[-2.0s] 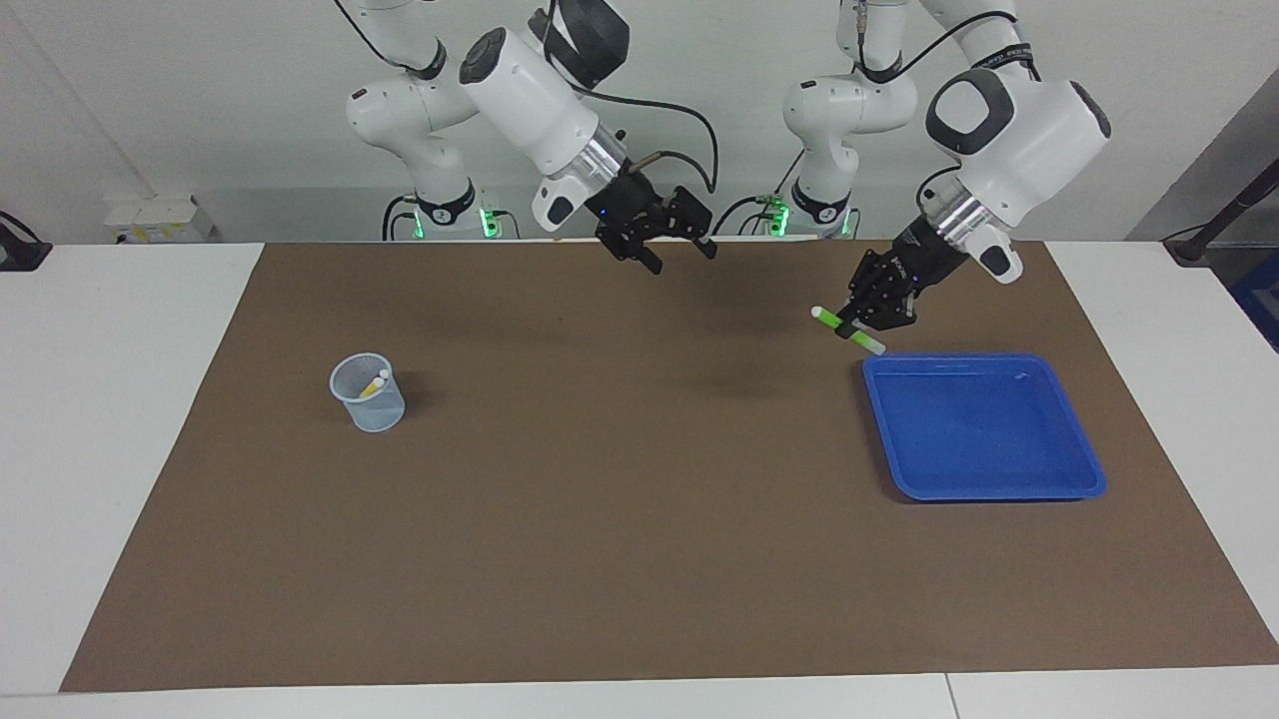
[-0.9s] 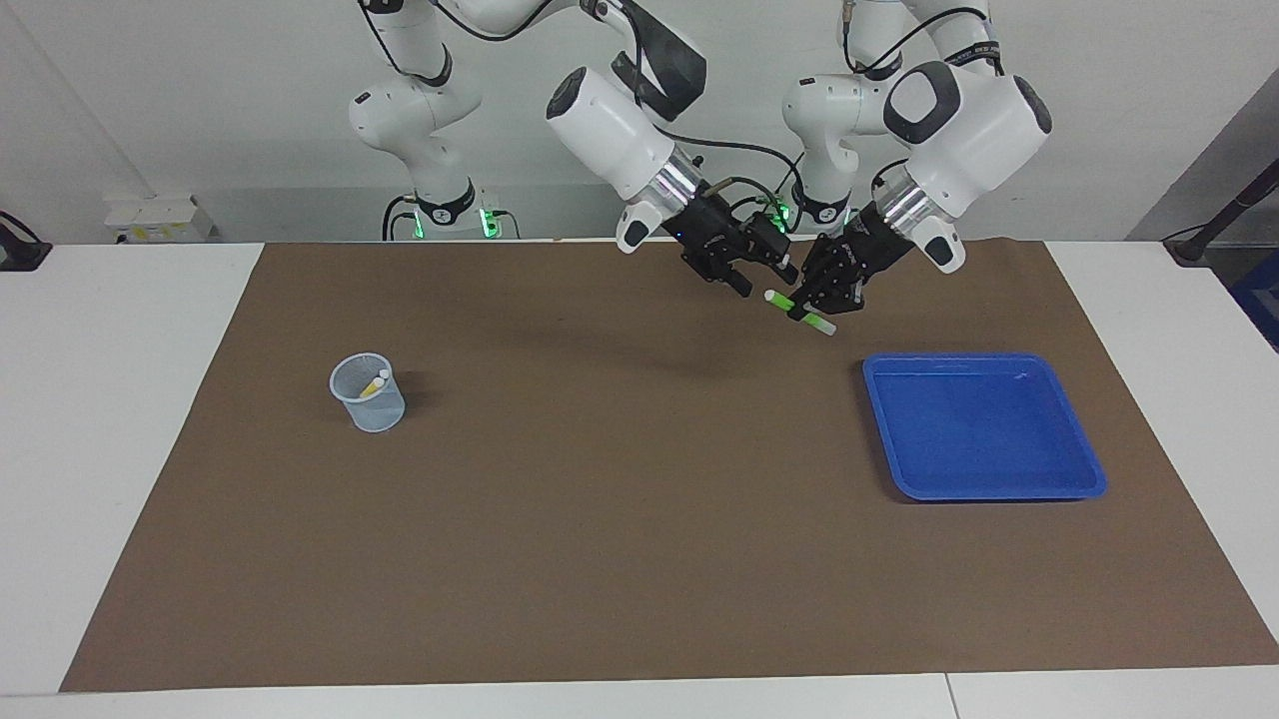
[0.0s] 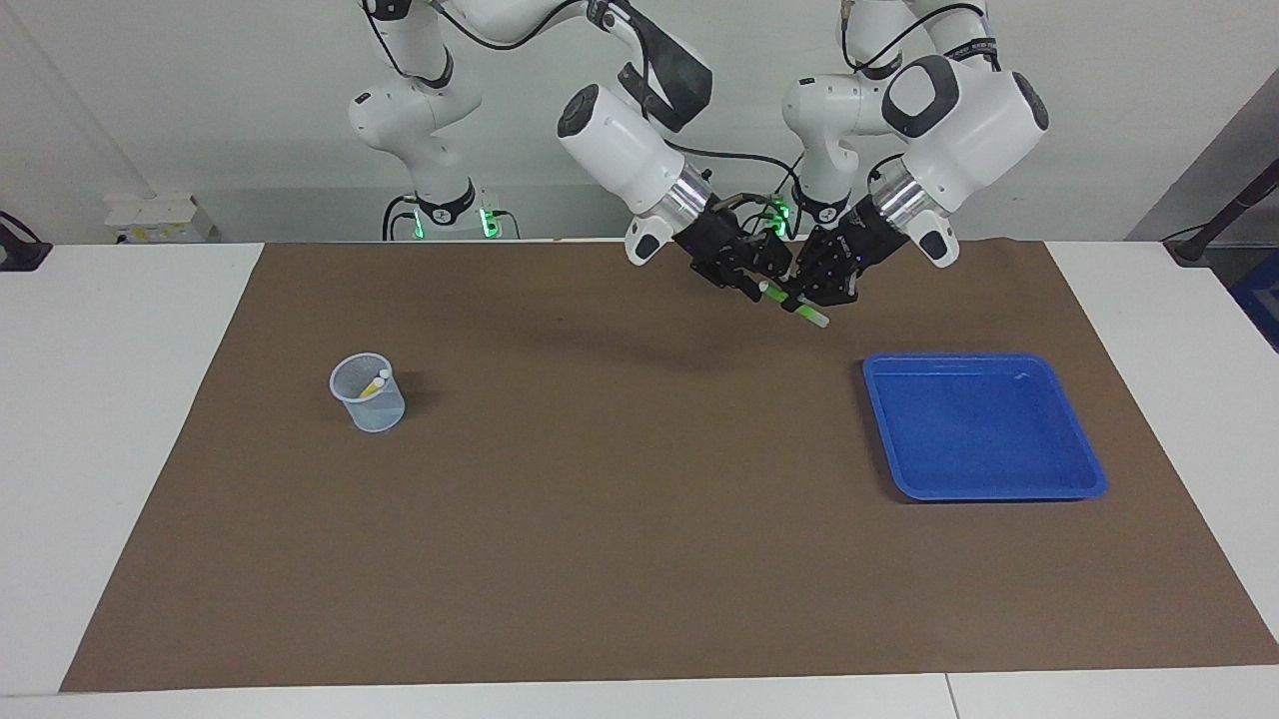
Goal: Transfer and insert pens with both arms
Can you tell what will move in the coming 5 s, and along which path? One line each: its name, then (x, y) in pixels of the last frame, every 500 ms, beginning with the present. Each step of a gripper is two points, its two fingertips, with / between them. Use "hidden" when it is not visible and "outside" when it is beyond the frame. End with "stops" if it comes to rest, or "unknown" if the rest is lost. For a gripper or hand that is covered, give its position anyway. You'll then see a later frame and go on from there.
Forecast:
green pen: (795, 306) (793, 302) (793, 302) (793, 302) (792, 303) (691, 319) (558, 314) (399, 320) (379, 359) (378, 388) (374, 396)
robot's left gripper: (788, 309)/(785, 301) (788, 307)/(786, 299) (787, 306)/(785, 298) (787, 306)/(784, 297) (794, 312)/(784, 282) (802, 313)/(788, 271) (836, 302)/(843, 273) (873, 293)/(911, 282) (912, 287)/(961, 285) (927, 292)/(979, 291) (919, 303)/(975, 304)
robot's right gripper: (763, 298)/(797, 291) (761, 291)/(792, 285) (772, 291)/(783, 288) (773, 290)/(782, 288) (763, 297)/(773, 295) (660, 313)/(670, 310) (490, 306)/(501, 302) (391, 315)/(401, 308) (375, 344)/(384, 336) (365, 361)/(381, 348) (349, 352)/(397, 315)

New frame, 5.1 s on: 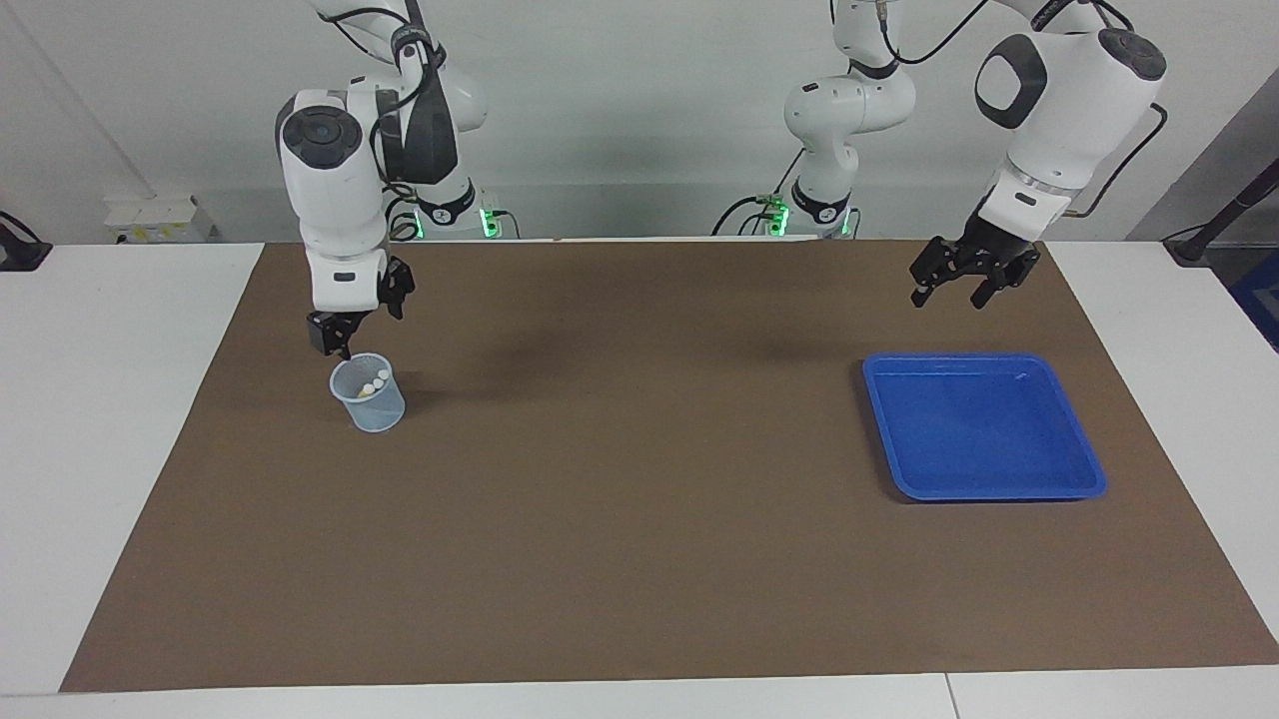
robot's left gripper: (918, 304)/(975, 305) (949, 296)/(1014, 297) (971, 275)/(1041, 274) stops
robot's right gripper: (353, 344)/(403, 307) (368, 277)/(433, 250) (353, 293)/(422, 271) (286, 279)/(362, 264) (248, 263)/(328, 251) (275, 266)/(354, 256) (281, 270)/(360, 260) stops

